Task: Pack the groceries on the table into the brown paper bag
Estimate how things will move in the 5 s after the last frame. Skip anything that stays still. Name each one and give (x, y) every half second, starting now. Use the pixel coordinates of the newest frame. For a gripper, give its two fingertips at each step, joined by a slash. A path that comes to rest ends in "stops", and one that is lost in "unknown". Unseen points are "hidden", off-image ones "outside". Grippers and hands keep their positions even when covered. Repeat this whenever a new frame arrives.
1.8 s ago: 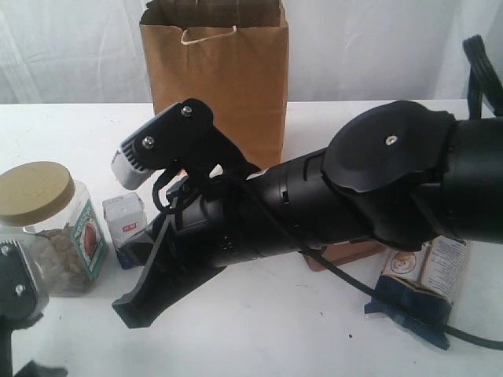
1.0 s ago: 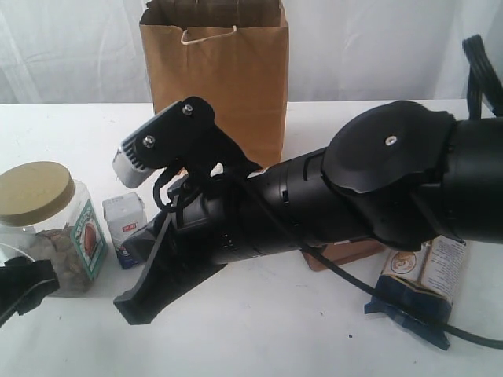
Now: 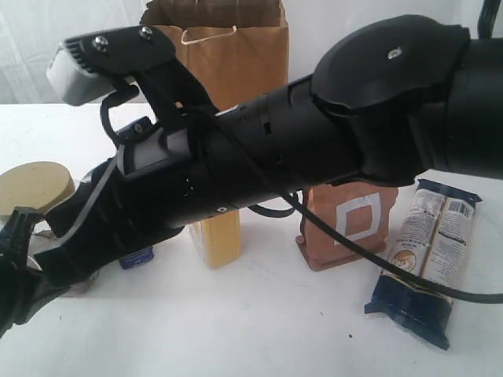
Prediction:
clear nut jar with gold lid: (49, 231) (71, 219) (71, 218) (71, 218) (71, 218) (71, 218) (73, 218) (78, 219) (80, 219) (86, 219) (104, 218)
small white and blue carton: (128, 230) hidden hidden (140, 224) (140, 224) (140, 224) (140, 224) (144, 223) (146, 223) (151, 221) (166, 215)
robot's left gripper: (64, 277)/(64, 273) (5, 177)/(8, 177) outside outside outside outside outside/(25, 217) outside/(32, 210) outside/(26, 252) (2, 213)/(43, 252) (39, 211)/(71, 249)
robot's right gripper: (58, 223)/(58, 223) (95, 251)/(96, 251) (124, 265)/(124, 265) (129, 265)/(129, 265) (141, 308)/(141, 308) (232, 259)/(232, 259) (242, 274)/(242, 274) (175, 216)/(175, 216) (141, 166)/(142, 166) (146, 159)/(147, 159) (136, 166)/(136, 166)

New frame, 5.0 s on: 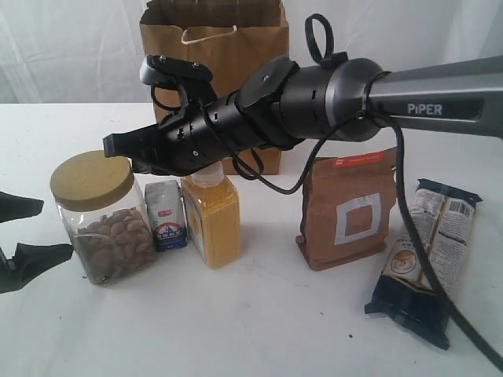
clear nut jar with gold lid: (104, 218) (108, 219) (111, 222) (114, 224) (117, 227) (106, 215) (95, 203) (95, 201) (100, 198) (101, 196) (94, 181)
yellow grain bottle with white cap: (211, 214) (211, 214) (211, 214) (212, 214) (213, 214) (211, 218) (209, 223) stops
robot's left gripper: (39, 211)/(71, 249) (45, 214)/(77, 248) (61, 232)/(88, 258) (73, 226)/(98, 254) (90, 227)/(117, 255) (50, 230)/(95, 248) (55, 193)/(94, 236) (65, 193)/(104, 233) (72, 183)/(111, 223) (72, 182)/(109, 219) (63, 166)/(103, 198)
robot's right gripper: (136, 166)/(136, 166) (138, 164)/(138, 164) (137, 166)/(137, 166) (137, 167)/(137, 167) (140, 173)/(140, 173) (132, 185)/(132, 185) (134, 197)/(134, 197) (129, 196)/(129, 196) (133, 196)/(133, 196) (151, 196)/(151, 196) (153, 187)/(153, 187)

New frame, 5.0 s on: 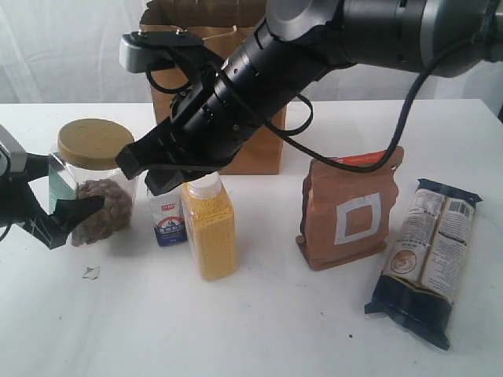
clear nut jar with gold lid: (94, 181) (92, 179) (69, 131) (28, 25) hidden hidden (173, 0) (179, 2) (193, 3) (203, 8) (204, 9)
robot's left gripper: (63, 166)/(103, 198) (61, 165)/(101, 195) (42, 129)/(89, 156) outside outside outside outside outside outside outside outside
robot's right gripper: (153, 187)/(153, 187) (155, 185)/(155, 185) (199, 174)/(199, 174) (223, 173)/(223, 173) (225, 181)/(225, 181) (225, 191)/(225, 191) (229, 212)/(229, 212) (229, 212)/(229, 212) (227, 209)/(227, 209) stops

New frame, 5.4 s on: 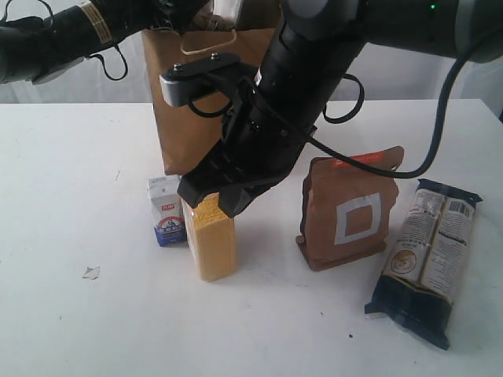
robot's left gripper: outside outside outside outside outside outside outside outside outside outside outside/(3, 157)
robot's right gripper: (227, 209)/(227, 209) (227, 209)/(227, 209) (224, 210)/(224, 210) (224, 210)/(224, 210) (225, 210)/(225, 210) (242, 203)/(242, 203) (221, 202)/(221, 202) (230, 199)/(230, 199) (160, 229)/(227, 181) (163, 248)/(232, 205) (182, 237)/(250, 210)

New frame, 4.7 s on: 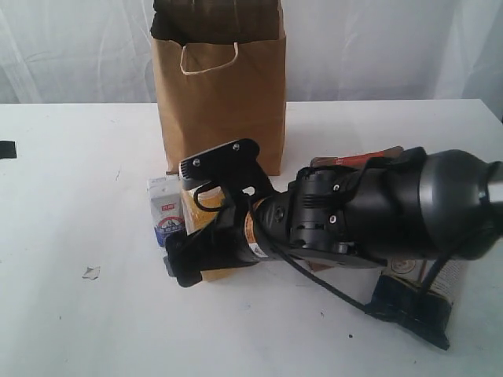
yellow grain bottle with white cap: (209, 226) (211, 226) (200, 228) hidden hidden hidden hidden hidden (245, 3) hidden hidden
brown paper bag: (221, 89) (221, 89) (221, 89) (221, 89) (221, 89) (221, 89) (221, 89) (221, 89) (216, 89) (205, 90) (205, 90)
robot's left gripper: outside (1, 157)/(4, 157) (6, 158)/(8, 157) (17, 158)/(20, 157) (18, 158)/(21, 157) (24, 158)/(27, 157) (24, 158)/(27, 157) (24, 158)/(27, 157) (28, 158)/(30, 157) (28, 158)/(30, 157) (37, 158)/(39, 157)
robot's right gripper: (172, 257)/(242, 224) (178, 246)/(244, 219) (179, 241)/(218, 225) (206, 230)/(244, 216) (228, 78)/(279, 97) outside outside outside outside outside (288, 6)/(289, 6)

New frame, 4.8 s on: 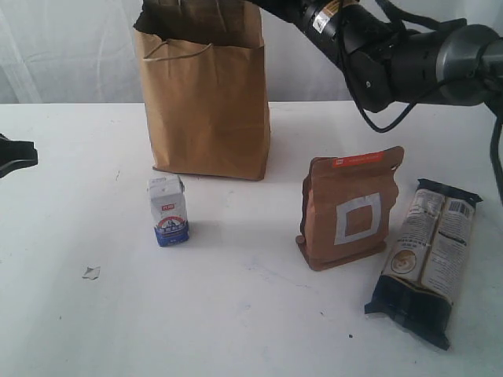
brown pouch with white square: (348, 208) (348, 208) (348, 208) (348, 208) (348, 208) (348, 208) (348, 209) (348, 212) (348, 215) (351, 211) (356, 191)
robot's left gripper: (30, 158)/(32, 157) (40, 158)/(42, 157) outside outside outside outside (39, 181)/(42, 182) (50, 222)/(53, 223) (49, 230)/(52, 231) stops
robot's right gripper: outside (368, 30)/(368, 30) outside (483, 235)/(484, 235) (406, 191)/(454, 157) (373, 172)/(429, 135) (335, 192)/(326, 121) (338, 245)/(326, 185) (335, 238)/(326, 192) (340, 237)/(333, 205) (329, 198)/(340, 173)

